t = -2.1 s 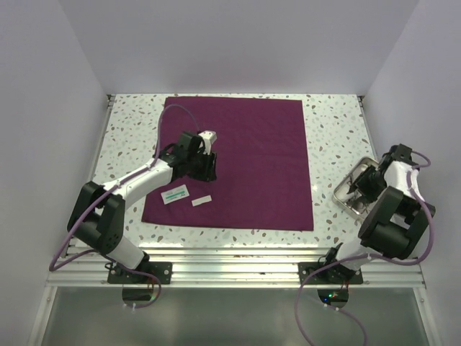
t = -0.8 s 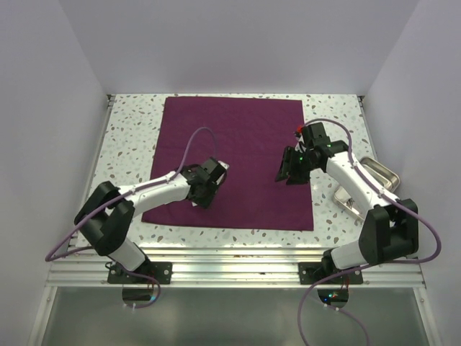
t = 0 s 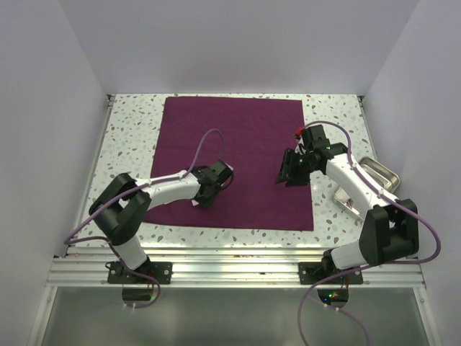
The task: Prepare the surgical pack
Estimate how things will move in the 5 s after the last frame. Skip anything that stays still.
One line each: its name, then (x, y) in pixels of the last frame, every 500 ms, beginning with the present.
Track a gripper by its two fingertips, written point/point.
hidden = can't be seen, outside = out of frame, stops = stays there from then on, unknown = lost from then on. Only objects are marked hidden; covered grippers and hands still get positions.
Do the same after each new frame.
small white strip: (202, 200) (209, 193) (232, 184) (247, 175) (245, 167) (243, 164) (241, 165) (240, 165) (241, 167) (293, 167) hidden
robot's left gripper: (201, 200)/(204, 202) (211, 191)/(211, 191) (239, 174)/(239, 174) (249, 176)/(249, 176) (244, 169)/(244, 169) (245, 161)/(245, 161) (240, 165)/(240, 165) (242, 166)/(242, 166) (241, 166)/(241, 166) (207, 159)/(218, 161) (180, 167)/(194, 168)
robot's right gripper: (276, 181)/(286, 184) (269, 183)/(277, 185) (250, 177)/(256, 179) (249, 169)/(251, 169) (250, 166)/(253, 166) (241, 149)/(250, 153) (244, 156)/(252, 160) (239, 154)/(247, 157) (242, 161)/(243, 161) (287, 163)/(287, 163) (368, 171)/(368, 171)

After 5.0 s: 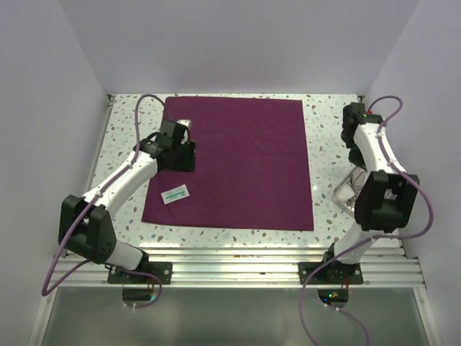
white and green packet: (175, 194) (175, 194) (175, 194) (175, 194) (176, 194) (176, 193) (174, 191) (190, 178) (217, 185) (223, 190) hidden
robot's left gripper: (178, 168)/(193, 169) (166, 174)/(183, 174) (165, 181)/(174, 182) (159, 193)/(167, 191) (162, 201)/(168, 198) (166, 198)/(170, 196) (165, 194)/(165, 194) (188, 175)/(188, 175) (209, 185)/(209, 185) (207, 179)/(212, 181) (194, 171)/(205, 172)
robot's right gripper: (370, 170)/(370, 170) (360, 167)/(375, 168) (284, 155)/(303, 157) (270, 175)/(287, 177) (266, 174)/(281, 175) (264, 175)/(279, 176) (263, 176)/(278, 177) (230, 176)/(243, 175) (213, 182)/(220, 179) (223, 199)/(223, 199) (335, 170)/(336, 170)

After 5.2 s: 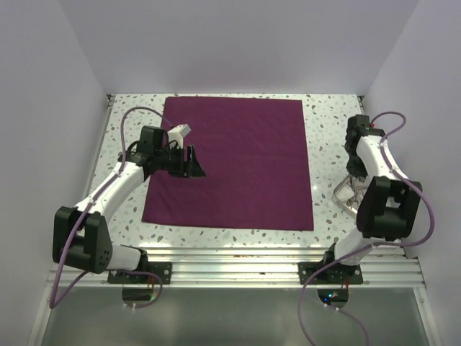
small white strip: hidden hidden hidden hidden hidden (344, 158) (344, 161) (345, 149) (301, 141) hidden hidden
white and green packet: hidden hidden hidden (369, 182) (356, 174) (335, 164) (333, 167) (334, 155) (294, 147) (270, 154) (263, 162)
steel instrument tray: (366, 188) (366, 188) (366, 188) (361, 184) (349, 177) (332, 171) (332, 174) (331, 162) (285, 154) (258, 160) (249, 167)
robot's left gripper: (194, 173)/(205, 174) (195, 176)/(205, 177) (197, 179)/(207, 179) (197, 179)/(206, 179) (189, 179)/(200, 179) (188, 181)/(199, 180) (188, 182)/(199, 181) (186, 183)/(198, 182) (182, 179)/(195, 178) (179, 175)/(193, 172) (179, 175)/(193, 173)
robot's right gripper: (362, 180)/(363, 180) (363, 186)/(382, 190) (370, 207)/(383, 214) (373, 209)/(375, 211) (365, 194)/(366, 195) (342, 190)/(343, 191) (338, 196)/(343, 199) (340, 190)/(341, 190) (294, 172)/(294, 172) (260, 187)/(261, 188) (253, 187)/(261, 193)

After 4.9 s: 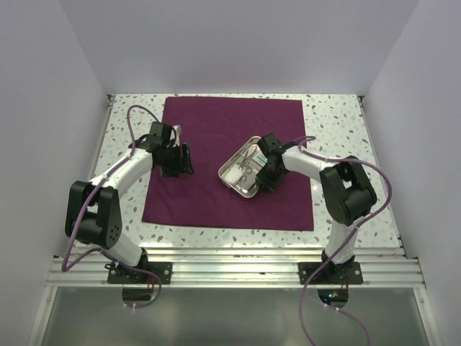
small white strip: hidden (268, 156) (268, 158) (269, 162) (265, 170) (260, 177) (259, 178) (259, 178) (259, 178) hidden hidden
white and green packet: (263, 161) (264, 163) (264, 165) (263, 168) (259, 175) (253, 181) (252, 182) (252, 182) (252, 182) hidden hidden
steel instrument tray: (249, 167) (250, 168) (250, 169) (249, 172) (242, 176) (236, 180) (235, 181) (235, 181) (235, 181) (234, 179) (233, 176)
purple cloth: (230, 163) (230, 163) (230, 165) (230, 167) (228, 171) (227, 172) (227, 172) (227, 172) (226, 171) (222, 162) (218, 154)
robot's left gripper: (179, 175)/(193, 172) (178, 180)/(193, 178) (179, 188)/(194, 186) (176, 184)/(191, 182) (160, 171)/(175, 169) (155, 174)/(172, 170) (170, 189)/(186, 183) (172, 191)/(188, 186) (172, 188)/(188, 183) (168, 180)/(184, 174) (167, 173)/(184, 168)
robot's right gripper: (258, 189)/(259, 190) (266, 149)/(287, 155) (271, 144)/(290, 143) (276, 150)/(296, 150) (273, 175)/(293, 176) (278, 184)/(301, 186) (271, 248)/(288, 253) (262, 246)/(274, 251) (260, 244)/(261, 245) (239, 187)/(239, 188) (239, 154)/(239, 154)

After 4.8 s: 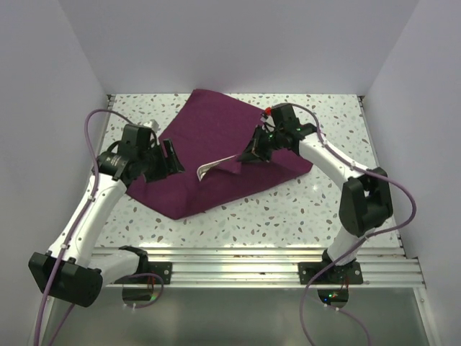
robot's left gripper: (166, 175)/(183, 170) (171, 173)/(187, 169) (174, 173)/(191, 169) (173, 170)/(190, 166) (174, 170)/(190, 166) (174, 173)/(190, 170) (171, 174)/(187, 170) (162, 176)/(179, 171) (141, 179)/(158, 171) (125, 193)/(141, 182) (171, 186)/(171, 186)
robot's right gripper: (239, 160)/(239, 160) (233, 148)/(233, 148) (231, 143)/(234, 146) (230, 136)/(236, 140) (217, 138)/(230, 138) (219, 150)/(230, 146) (219, 149)/(220, 149) (221, 142)/(221, 142) stops

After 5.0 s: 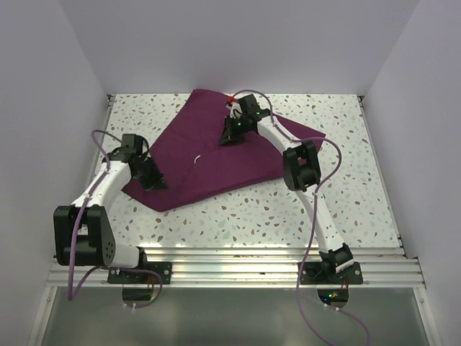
purple cloth: (218, 151) (219, 151) (219, 151) (218, 150) (218, 150) (218, 150) (218, 150) (222, 149) (236, 146) (240, 146) (242, 146)
robot's left gripper: (167, 186)/(167, 186) (192, 192)/(192, 192) (192, 196)/(192, 196) (168, 207)/(169, 206) (127, 191)/(140, 182) (119, 189)/(132, 177) (127, 187)/(131, 183) (137, 170)/(137, 170) (177, 133)/(177, 133) (222, 129)/(222, 129) (232, 135)/(232, 135)

